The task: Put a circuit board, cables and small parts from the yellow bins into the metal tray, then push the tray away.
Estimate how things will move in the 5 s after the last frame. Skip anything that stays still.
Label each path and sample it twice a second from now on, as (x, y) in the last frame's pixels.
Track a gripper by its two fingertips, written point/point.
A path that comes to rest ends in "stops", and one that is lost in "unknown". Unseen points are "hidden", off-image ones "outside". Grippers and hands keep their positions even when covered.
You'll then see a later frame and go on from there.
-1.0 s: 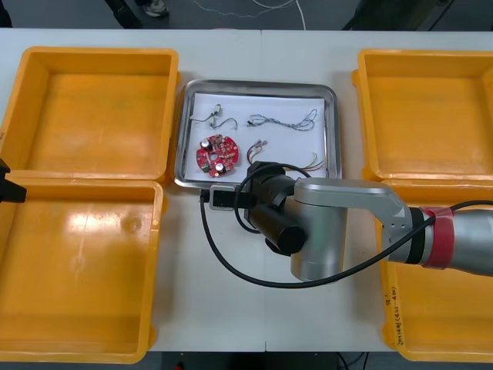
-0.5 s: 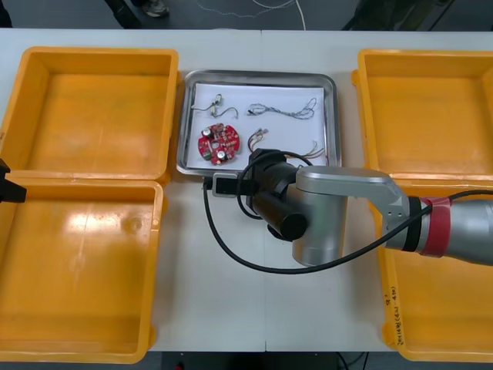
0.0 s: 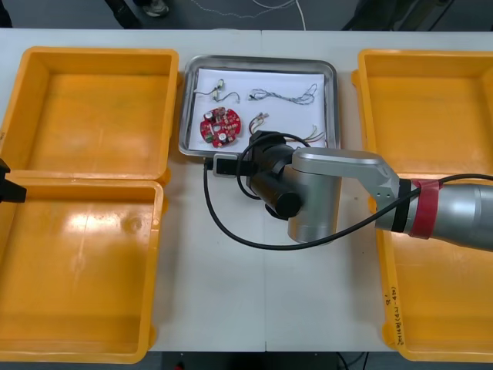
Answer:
metal tray: (260, 107) (262, 98) (263, 86) (263, 79) stops
robot's right gripper: (253, 157)/(253, 152) (256, 147)/(257, 142) (257, 134)/(258, 129) (255, 123)/(255, 119) (256, 129)/(259, 110) (258, 134)/(263, 113) (259, 144)/(265, 121) (247, 173)/(254, 147) (264, 187)/(279, 165) (352, 189)/(378, 177) (418, 176)/(448, 177)

